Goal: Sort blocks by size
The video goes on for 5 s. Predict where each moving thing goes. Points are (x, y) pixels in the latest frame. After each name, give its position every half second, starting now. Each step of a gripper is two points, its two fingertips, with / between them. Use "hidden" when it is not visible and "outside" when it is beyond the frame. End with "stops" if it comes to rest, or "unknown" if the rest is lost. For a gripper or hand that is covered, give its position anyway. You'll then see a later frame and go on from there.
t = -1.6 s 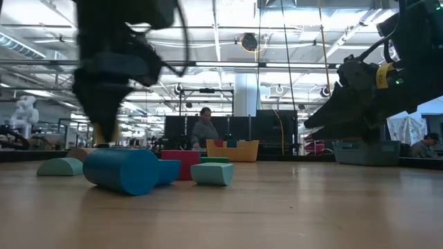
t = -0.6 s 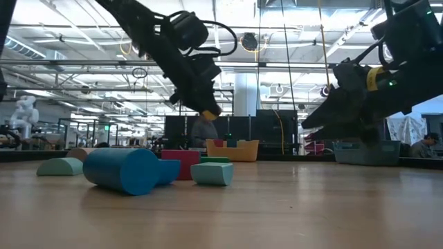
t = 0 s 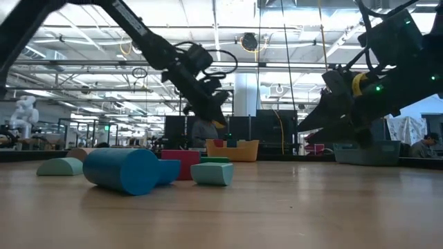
small yellow block: (219, 123) (223, 133) (226, 143) stops
robot's left gripper: (219, 124)/(224, 124) (217, 134)/(223, 134) (217, 133)/(225, 133) (210, 110)/(215, 109) (174, 102)/(175, 100) (120, 87)/(120, 85) (45, 82)/(36, 77) outside outside outside outside

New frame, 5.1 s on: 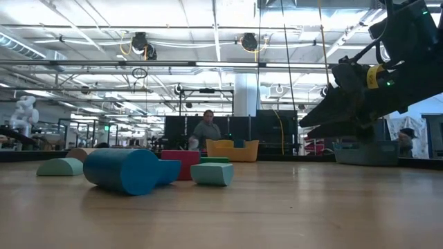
small red block: hidden hidden hidden hidden (58, 135) (158, 118) (209, 114) (220, 125) (221, 136) (220, 142) (219, 142)
robot's left gripper: outside outside outside outside (66, 130)/(58, 135) (166, 118)/(167, 122) (215, 102)/(220, 102) (217, 125)/(223, 125) (218, 135)/(224, 135) (217, 135)/(224, 136) (225, 124)/(231, 123)
robot's right gripper: (300, 125)/(308, 135) (300, 125)/(308, 135) (300, 124)/(308, 135) (300, 124)/(308, 135) (300, 124)/(308, 135) (301, 124)/(309, 134) (300, 121)/(308, 133) (295, 124)/(305, 134) (292, 128)/(302, 137) (289, 124)/(299, 134) (275, 109)/(284, 118)

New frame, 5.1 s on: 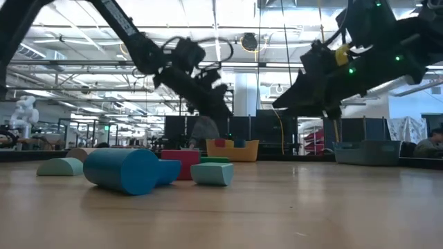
natural wood rounded block: (84, 157) (84, 157) (84, 157) (84, 157) (84, 157) (88, 157) (90, 157) (92, 157) (96, 158) (99, 158) hidden
robot's left gripper: (227, 117)/(233, 116) (229, 86)/(233, 83) (193, 84)/(195, 79) (141, 99)/(142, 93) (80, 131)/(78, 128) (84, 154)/(82, 155) (123, 155)/(121, 155) (87, 133)/(81, 130) (78, 153)/(69, 153) (105, 161)/(99, 162) (107, 158)/(102, 159)
robot's right gripper: (272, 106)/(281, 113) (264, 95)/(270, 104) (242, 87)/(246, 97) (175, 110)/(181, 116) (165, 114)/(171, 117) (169, 120)/(175, 123) (169, 121)/(174, 123) (135, 117)/(142, 119) (118, 140)/(126, 140) (119, 152)/(126, 151) (129, 164)/(134, 161)

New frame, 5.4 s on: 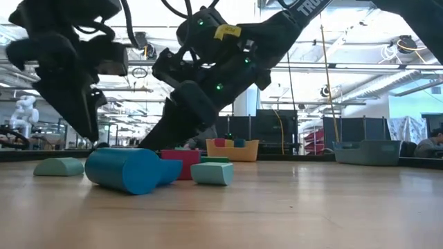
natural wood rounded block: hidden (143, 159) (146, 159) (150, 159) (154, 159) (157, 159) (175, 154) (204, 146) (236, 139) (274, 131) (314, 124)
large blue cylinder: (123, 171) (123, 171) (123, 171) (121, 171) (117, 171) (113, 171) (114, 171) (120, 171) stops
green half-cylinder block: (214, 165) (214, 165) (214, 165) (214, 165) (214, 165) (214, 165) (220, 165) (229, 165) stops
robot's left gripper: (93, 142)/(85, 137) (109, 166)/(101, 165) (126, 163)/(123, 164) (136, 157)/(135, 158) (139, 157)/(137, 157) (140, 157)/(139, 157) (145, 140)/(144, 138) (145, 137)/(144, 137) (145, 137)/(144, 137) (145, 137)/(144, 136) (148, 135)/(148, 135)
robot's right gripper: (137, 151)/(140, 150) (138, 152)/(140, 150) (148, 152)/(149, 150) (159, 146)/(158, 142) (160, 166)/(158, 159) (158, 164)/(156, 162) (194, 160)/(192, 159) (221, 163)/(218, 161) (236, 130)/(233, 130) (277, 131)/(275, 131) (323, 127)/(325, 126)

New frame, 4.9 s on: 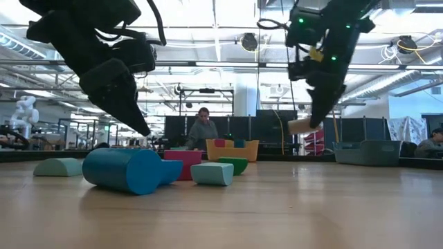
natural wood rounded block: (305, 125) (338, 127) (348, 137) (357, 147) hidden hidden hidden hidden hidden hidden hidden
robot's left gripper: (148, 135)/(148, 135) (150, 132)/(151, 133) (148, 130)/(148, 132) (150, 128)/(151, 130) (148, 130)/(148, 133) (122, 148)/(119, 149) (103, 136)/(90, 129) (88, 86)/(56, 61) outside outside outside
robot's right gripper: (313, 128)/(314, 128) (349, 126)/(354, 124) (358, 128)/(365, 125) (362, 144)/(371, 139) (342, 133)/(349, 128) (297, 112)/(303, 113) (265, 90)/(268, 97) (226, 98)/(231, 109) (228, 108)/(236, 116) (228, 96)/(238, 107) (234, 87)/(244, 100)

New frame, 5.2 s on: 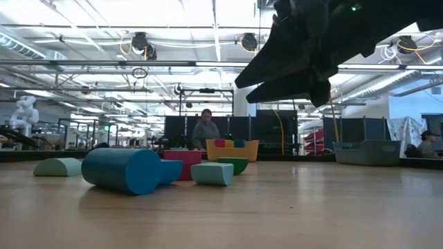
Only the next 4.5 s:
large yellow cylinder: hidden hidden hidden (52, 185) (189, 77) (252, 56) (268, 69) (274, 71) (276, 74) (308, 96)
robot's left gripper: outside outside outside outside (172, 97)/(167, 92) (241, 59)/(245, 53) (252, 80)/(257, 77) (262, 76)/(266, 71) (258, 81)/(264, 76) (240, 101)/(245, 100)
robot's right gripper: (237, 84)/(247, 97) (238, 82)/(249, 96) (239, 82)/(250, 96) (240, 81)/(250, 95) (244, 39)/(249, 58) (263, 15)/(259, 37) (272, 61)/(267, 67) (270, 76)/(267, 80) (272, 84)/(271, 85) (309, 104)/(312, 103)

